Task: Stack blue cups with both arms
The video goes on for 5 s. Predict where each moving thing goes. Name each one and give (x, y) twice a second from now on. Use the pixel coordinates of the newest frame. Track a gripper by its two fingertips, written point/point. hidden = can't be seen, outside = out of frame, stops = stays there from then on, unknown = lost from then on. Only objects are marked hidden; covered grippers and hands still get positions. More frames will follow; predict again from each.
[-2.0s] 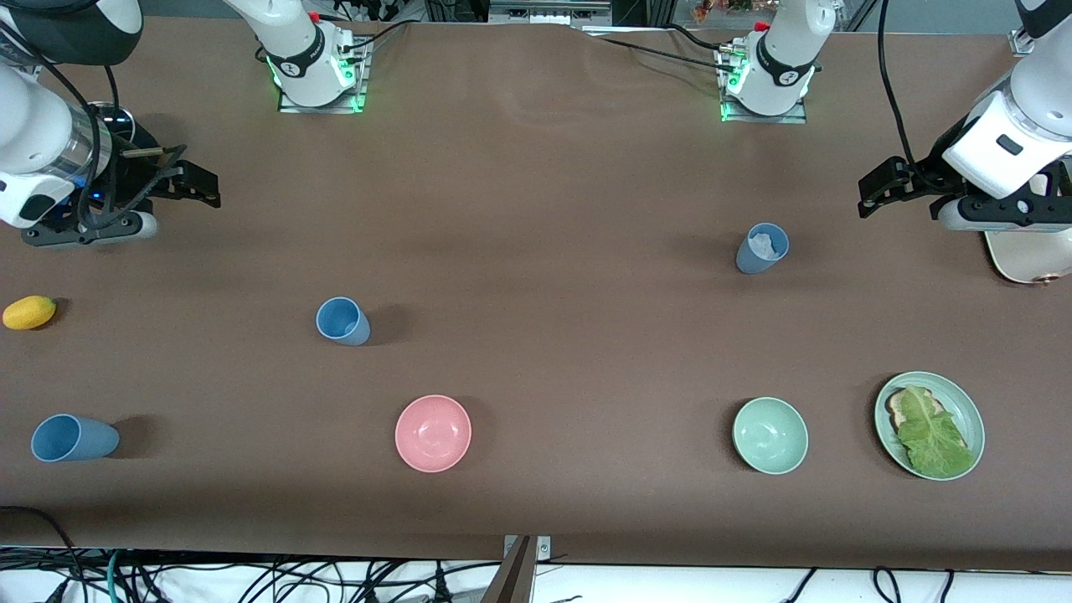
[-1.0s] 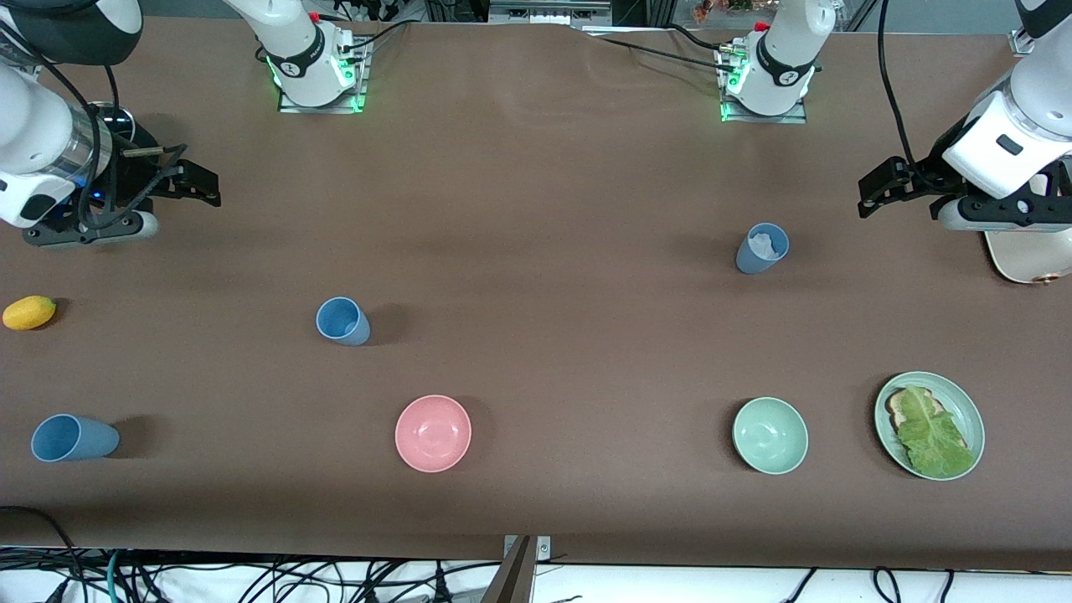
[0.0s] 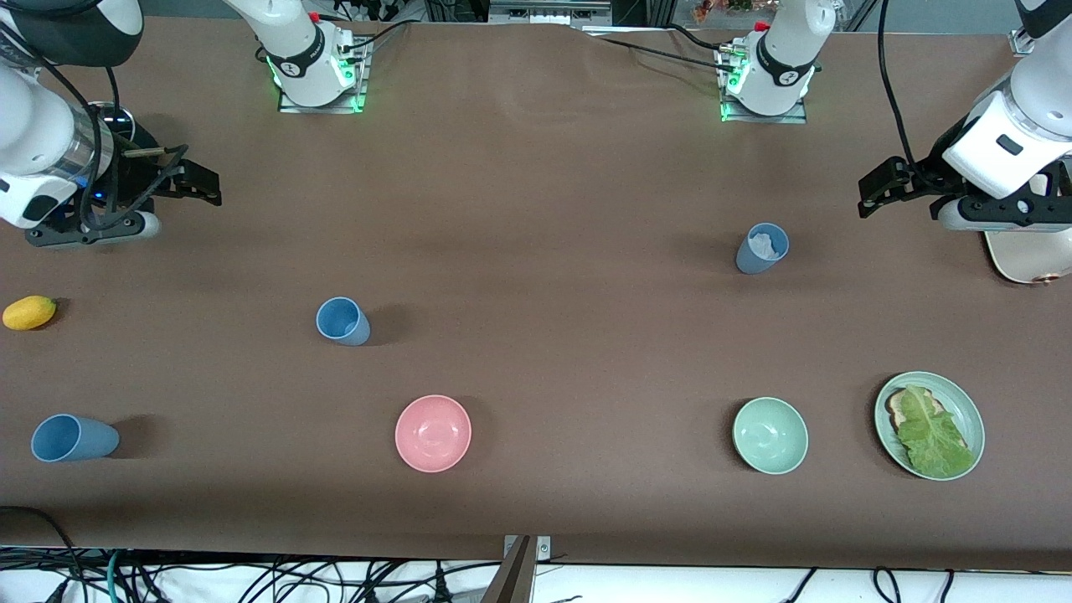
robot's left gripper: (863, 210)/(928, 212) (863, 210)/(928, 212) (863, 210)/(928, 212) (863, 210)/(928, 212) (863, 210)/(928, 212) (863, 209)/(928, 211) (862, 208)/(928, 210) (859, 198)/(923, 200) (836, 214)/(894, 215) (800, 237)/(850, 241) (779, 233)/(823, 237)

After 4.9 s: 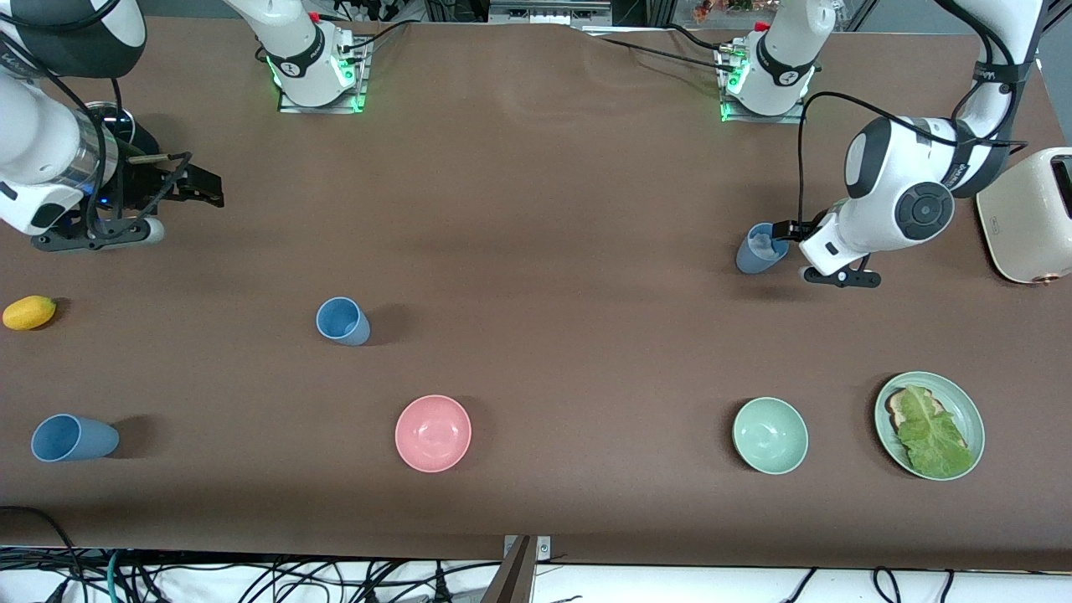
blue cup with white contents: (762, 248) (763, 248) (762, 246) (730, 243) (689, 245) (638, 254) (587, 262) (571, 265) stops
robot's left gripper: (780, 234)/(825, 238) (780, 238)/(801, 240) (788, 243)/(789, 243) (782, 238)/(783, 238) (678, 243)/(680, 243) (593, 252)/(594, 252) (591, 255)/(592, 255) (574, 256)/(605, 256) (623, 256)/(676, 254) (746, 228)/(808, 230) (844, 227)/(908, 233)
robot's right gripper: (159, 208)/(219, 201) (158, 208)/(219, 201) (159, 208)/(219, 201) (159, 208)/(219, 200) (159, 208)/(219, 200) (159, 208)/(219, 201) (159, 208)/(219, 201) (163, 212)/(223, 205) (208, 260)/(263, 251) (256, 302)/(307, 292) (267, 319)/(317, 309)

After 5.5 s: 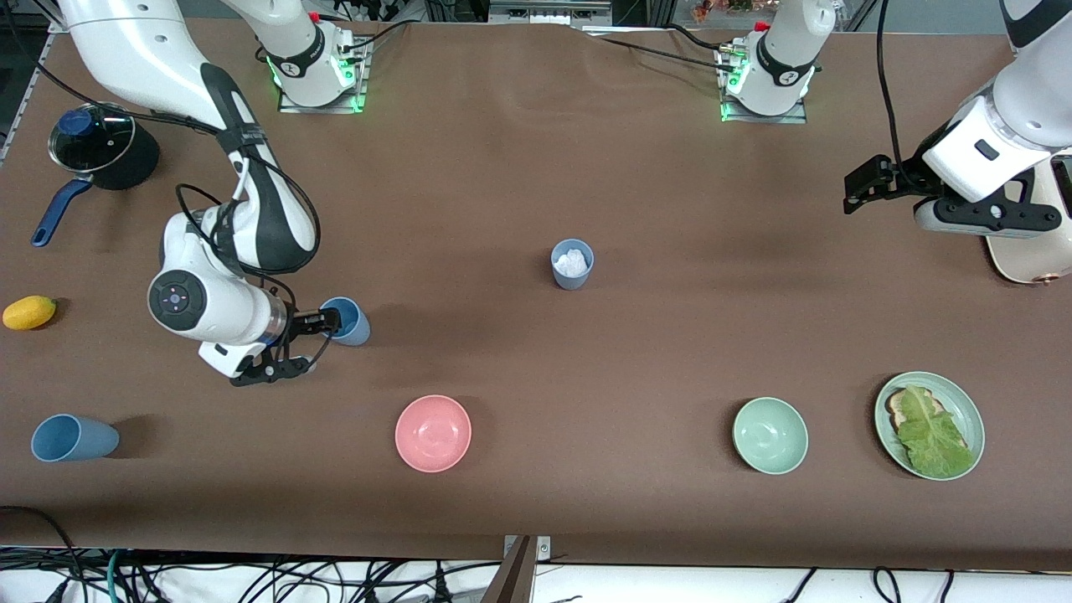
empty blue cup: (343, 322) (343, 322) (353, 317) (371, 310) (444, 274) (542, 209) (565, 205) (571, 214) (576, 222) (576, 236) (575, 241)
robot's right gripper: (290, 335)/(333, 326) (305, 332)/(333, 326) (321, 326)/(328, 325) (338, 316)/(340, 315) (423, 273)/(425, 273) (516, 206)/(519, 206) (559, 178)/(561, 178) (556, 204)/(559, 204) (553, 213)/(556, 213) (553, 226)/(556, 226) (551, 231)/(553, 231)

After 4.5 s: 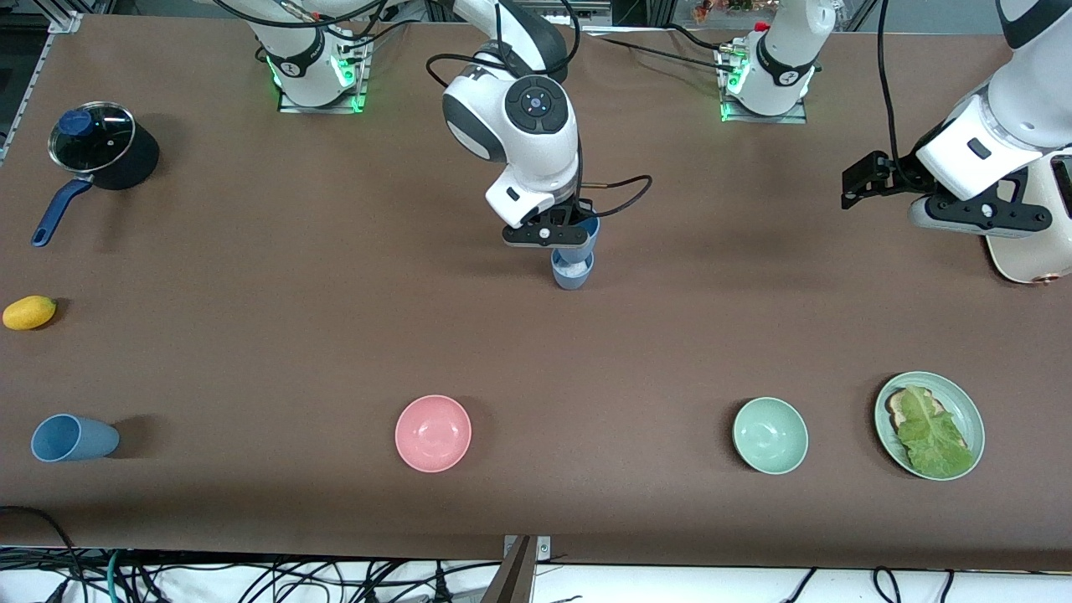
robot's right gripper: (553, 227)/(556, 227) (550, 231)/(553, 231) (548, 236)/(550, 236) (541, 236)/(560, 237) (509, 245)/(560, 245) (373, 286)/(430, 282) (306, 298)/(364, 298) (188, 271)/(250, 268) (140, 225)/(203, 220) (135, 217)/(196, 214) (129, 224)/(189, 222)

